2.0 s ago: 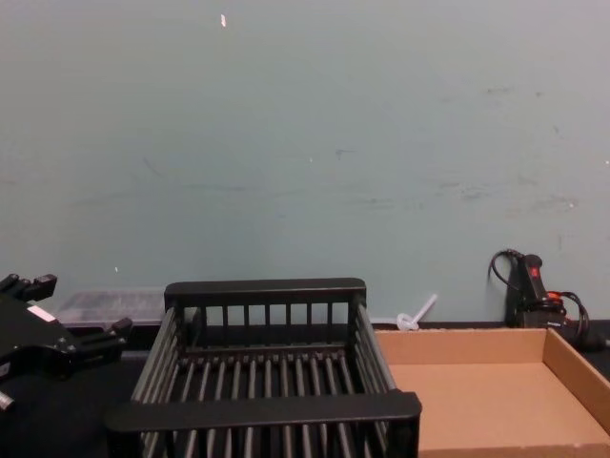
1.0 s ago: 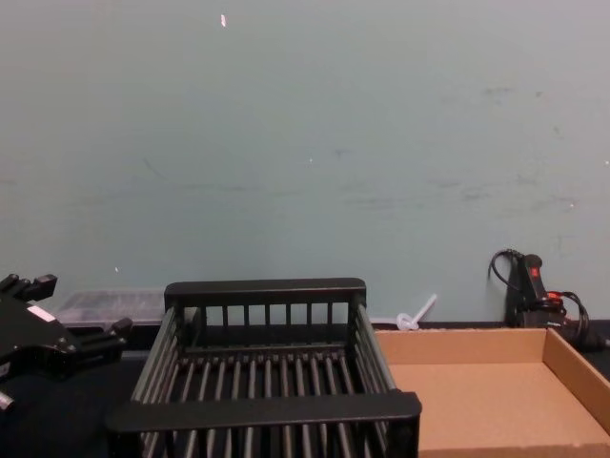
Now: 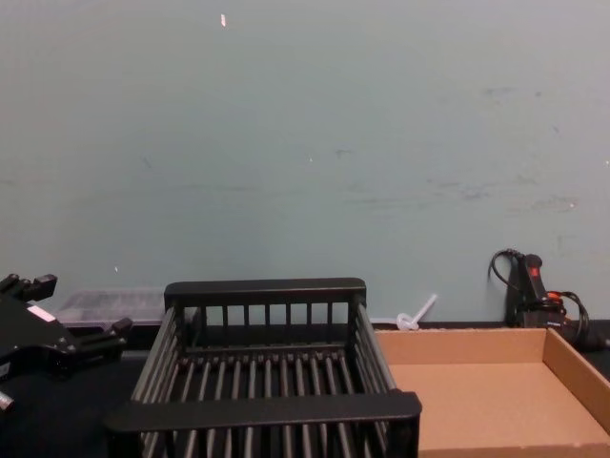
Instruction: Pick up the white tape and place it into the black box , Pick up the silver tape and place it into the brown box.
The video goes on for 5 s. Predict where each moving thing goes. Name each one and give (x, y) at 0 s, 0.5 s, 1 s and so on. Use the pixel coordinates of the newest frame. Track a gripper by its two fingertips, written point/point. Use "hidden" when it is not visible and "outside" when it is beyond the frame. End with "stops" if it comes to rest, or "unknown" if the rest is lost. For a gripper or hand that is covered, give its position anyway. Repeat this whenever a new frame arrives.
white tape roll: hidden hidden (582, 438) (516, 396) (449, 354) (390, 320) (360, 318) (336, 327) (335, 377) (335, 407) (335, 407)
right gripper: outside outside outside outside outside (410, 291)/(420, 283) (380, 289)/(391, 281) (355, 289)/(369, 278) (346, 296)/(378, 273) (339, 301)/(387, 267) (343, 298)/(402, 260)

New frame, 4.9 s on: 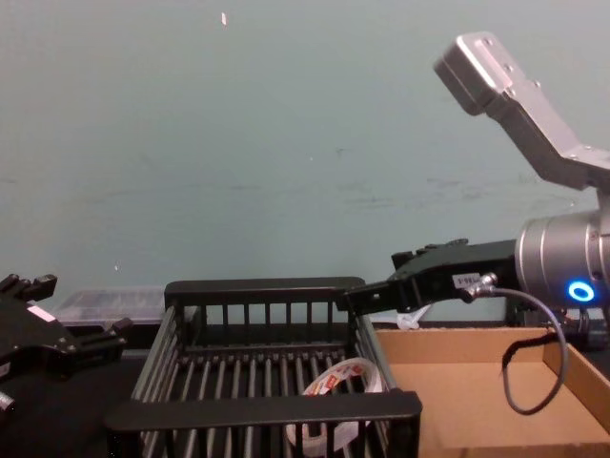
right gripper: (337, 302)/(396, 262) (385, 298)/(443, 259) (455, 333)/(506, 297) (514, 397)/(557, 377) (508, 456)/(551, 443) outside outside outside outside outside outside

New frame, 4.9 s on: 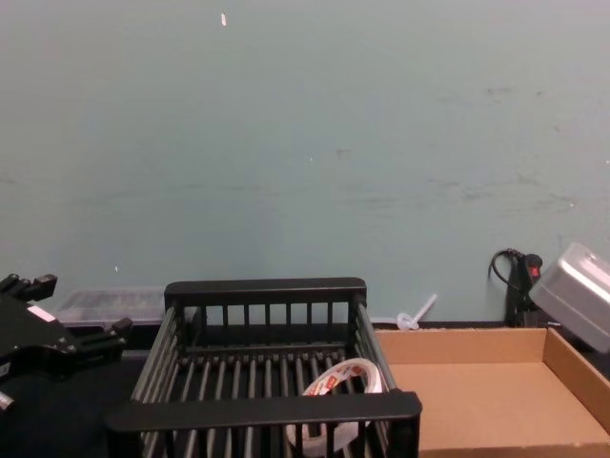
silver tape roll: hidden hidden hidden hidden (504, 386) (515, 371) (517, 368) (519, 420) stops
right gripper: outside outside outside (492, 439)/(506, 434) (505, 363)/(518, 352) (517, 350)/(530, 340) (518, 347)/(532, 338) (505, 354)/(539, 334) (495, 361)/(551, 328) (497, 360)/(556, 325) (530, 306)/(601, 252)

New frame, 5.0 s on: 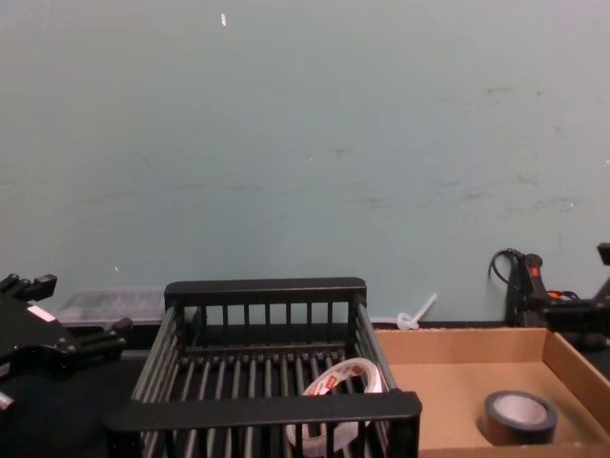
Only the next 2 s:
right gripper: (530, 306)/(601, 252) (536, 367)/(601, 305) (536, 378)/(601, 314) stops

